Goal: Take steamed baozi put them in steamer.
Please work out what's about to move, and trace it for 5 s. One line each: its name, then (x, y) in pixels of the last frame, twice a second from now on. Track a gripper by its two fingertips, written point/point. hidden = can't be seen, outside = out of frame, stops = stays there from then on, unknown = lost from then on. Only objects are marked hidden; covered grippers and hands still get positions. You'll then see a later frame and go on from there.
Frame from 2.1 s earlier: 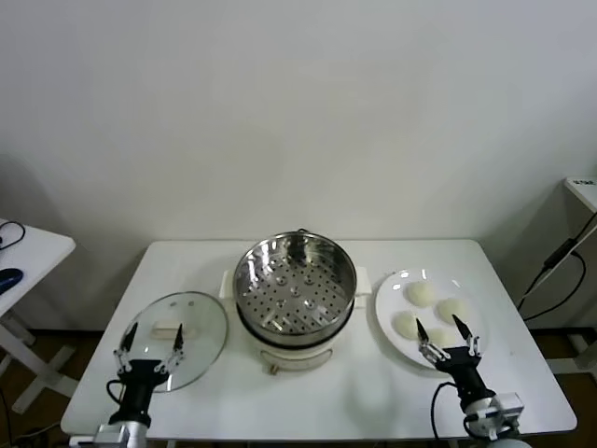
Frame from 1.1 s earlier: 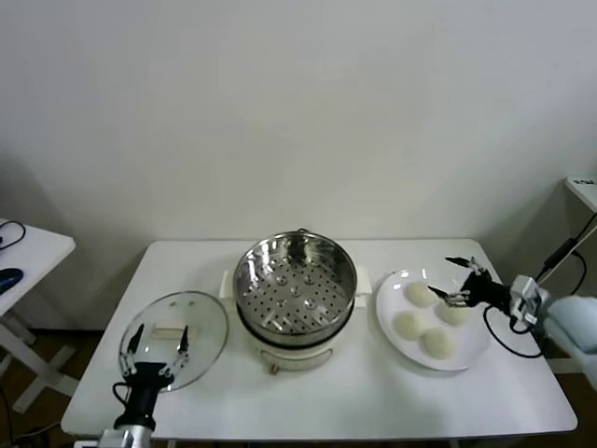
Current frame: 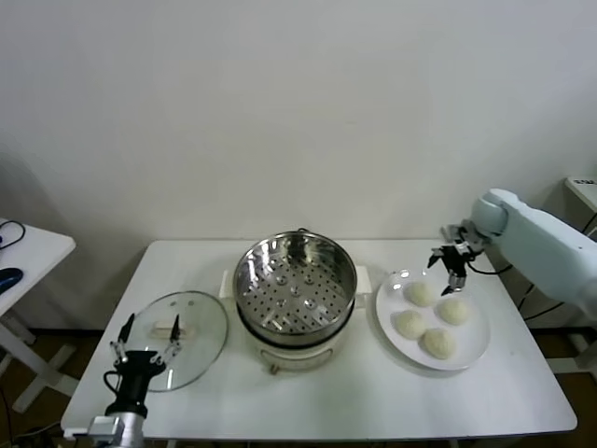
white baozi: (421, 293) (421, 293) (420, 293) (418, 290) (398, 281) (358, 271) (317, 261) (293, 257) (293, 261) stops
robot's right gripper: (430, 273)/(443, 301) (423, 282)/(436, 309) (417, 283)/(430, 310) (418, 287)/(425, 302) (407, 257)/(415, 272) (352, 219)/(367, 233) (296, 239)/(316, 246) (280, 260)/(300, 263) (283, 264)/(303, 268) (277, 262)/(309, 267) (292, 245)/(327, 252)

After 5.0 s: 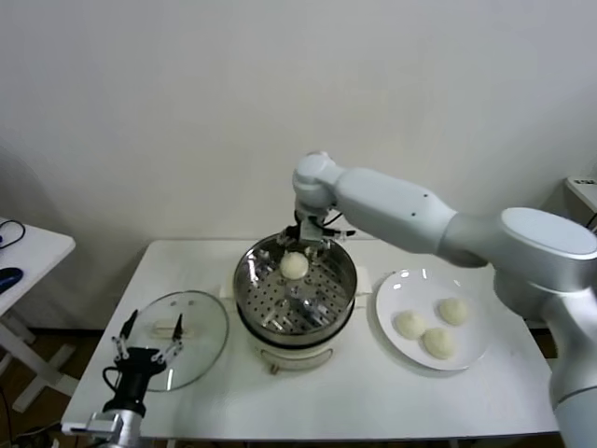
white baozi: (409, 325) (409, 325) (409, 325) (409, 325) (409, 325) (409, 324) (408, 322) (405, 299) (376, 231) (313, 221) (271, 261)
robot's right gripper: (290, 247)/(324, 253) (362, 230)/(391, 256) (417, 271)/(434, 304) (418, 306)/(433, 339) (408, 310)/(422, 341) (404, 311)/(417, 341) (404, 313)/(415, 338) (400, 283)/(409, 308) (368, 208)/(372, 234) (292, 213)/(296, 239) (266, 259)/(271, 285)

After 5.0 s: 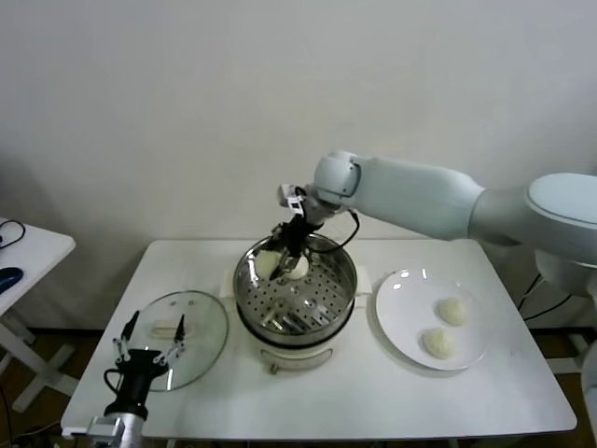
white baozi: (268, 264) (268, 286) (269, 295) stops
white baozi: (438, 343) (438, 343) (438, 343) (438, 343) (438, 343) (438, 343) (438, 343) (438, 343) (438, 342) (437, 341) (425, 303)
robot's left gripper: (138, 310)/(182, 314) (137, 312)/(181, 315) (135, 310)/(179, 313) (134, 310)/(178, 313) (137, 307)/(181, 310) (139, 297)/(183, 301) (147, 299)/(191, 304) (144, 304)/(188, 308) stops
robot's right gripper: (266, 261)/(271, 287) (265, 280)/(271, 306) (266, 285)/(274, 311) (268, 278)/(278, 310) (313, 256)/(328, 289) (415, 273)/(432, 307) (448, 308)/(465, 342) (435, 323)/(452, 357) (430, 329)/(447, 360) (430, 331)/(444, 357) (415, 291)/(430, 316)

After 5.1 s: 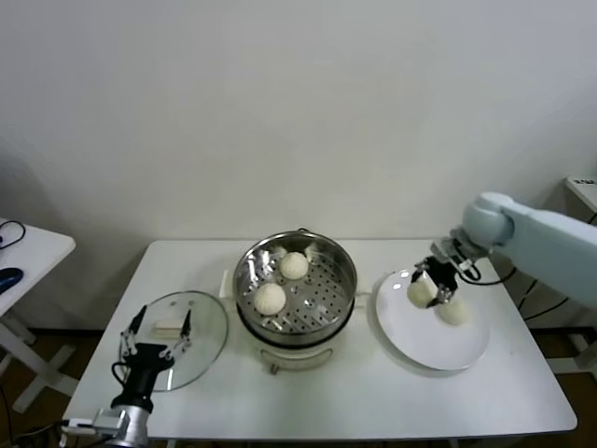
white baozi: (422, 293) (373, 247) (317, 271) (301, 301) (303, 314) stops
robot's left gripper: (146, 305)/(189, 309) (149, 309)/(192, 313) (150, 309)/(192, 315) (147, 311)/(190, 316) (149, 312)/(191, 317) (150, 312)/(191, 317) (150, 312)/(192, 317) (150, 310)/(191, 316) (156, 302)/(197, 309) (169, 302)/(209, 310) (170, 307)/(210, 315)
robot's right gripper: (408, 277)/(424, 301) (352, 244)/(379, 260) (297, 275)/(327, 278) (283, 308)/(312, 302) (291, 321)/(319, 313) (289, 326)/(321, 316) (287, 315)/(323, 304) (297, 278)/(336, 279) (381, 246)/(407, 277) (459, 269)/(478, 303) (476, 289)/(493, 322)

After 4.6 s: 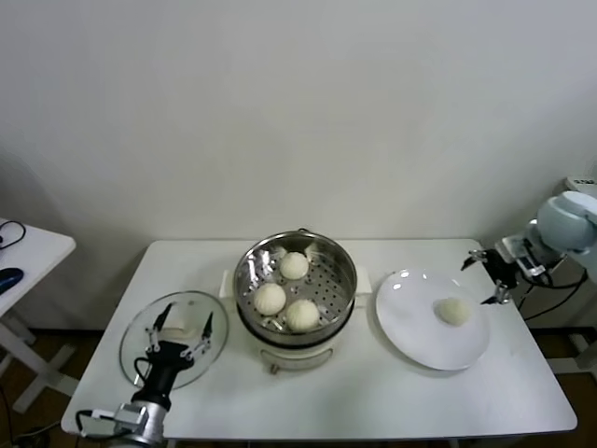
white baozi: (453, 311) (453, 311) (453, 311) (453, 311) (453, 310) (445, 299) (403, 247) (359, 225) (322, 251) (323, 273) (327, 282)
robot's right gripper: (467, 275)/(485, 309) (473, 290)/(489, 322) (453, 293)/(468, 324) (446, 297)/(461, 327) (448, 301)/(461, 327) (447, 293)/(458, 318) (409, 231)/(415, 256) (348, 213)/(352, 238) (321, 245)/(325, 270) (322, 270)/(326, 295) (329, 274)/(333, 299)

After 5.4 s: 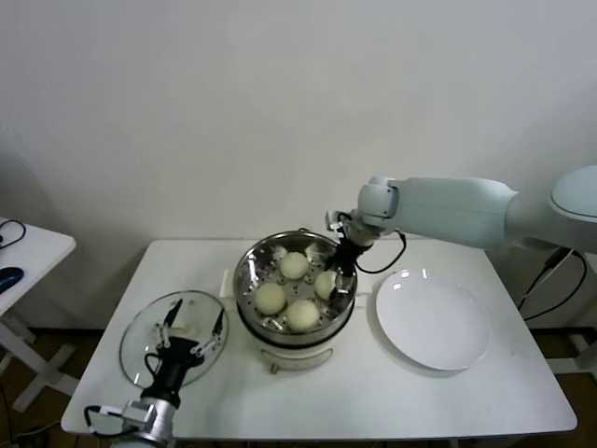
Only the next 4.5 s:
robot's left gripper: (182, 299)/(222, 308) (183, 299)/(223, 309) (186, 298)/(226, 309) (194, 301)/(233, 312) (187, 302)/(227, 313) (159, 294)/(199, 307) (149, 296)/(168, 319) (159, 310)/(166, 334) (163, 306)/(167, 330) (165, 301)/(169, 325)
robot's right gripper: (326, 272)/(331, 301) (322, 260)/(326, 291) (334, 241)/(336, 275) (368, 209)/(354, 243) (404, 202)/(374, 227) (459, 249)/(421, 261) (479, 274)/(439, 280) (486, 277)/(445, 283) (479, 273)/(440, 281) (476, 266)/(437, 276)

